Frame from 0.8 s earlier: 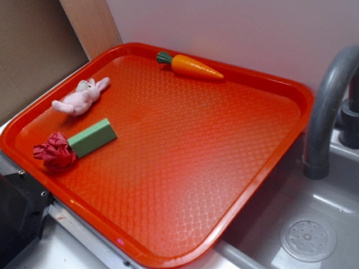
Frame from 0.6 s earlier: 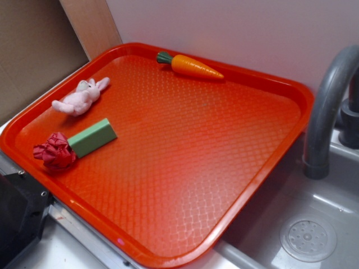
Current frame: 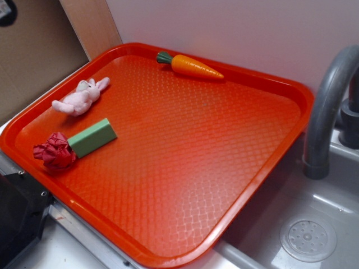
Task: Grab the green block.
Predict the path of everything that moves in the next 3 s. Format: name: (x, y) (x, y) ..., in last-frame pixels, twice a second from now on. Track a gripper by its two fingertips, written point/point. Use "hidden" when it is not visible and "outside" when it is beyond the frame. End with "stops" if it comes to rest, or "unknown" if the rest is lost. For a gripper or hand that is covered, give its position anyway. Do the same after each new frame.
green block: (92, 138) (92, 138) (92, 138) (92, 137) (93, 129) (92, 62) (91, 21)
robot's right gripper: outside/(12, 14) (54, 54)/(66, 69) (79, 102)/(92, 122) (85, 126)/(97, 149) (89, 126)/(98, 140) (91, 89)/(101, 100) (77, 5)/(95, 10)

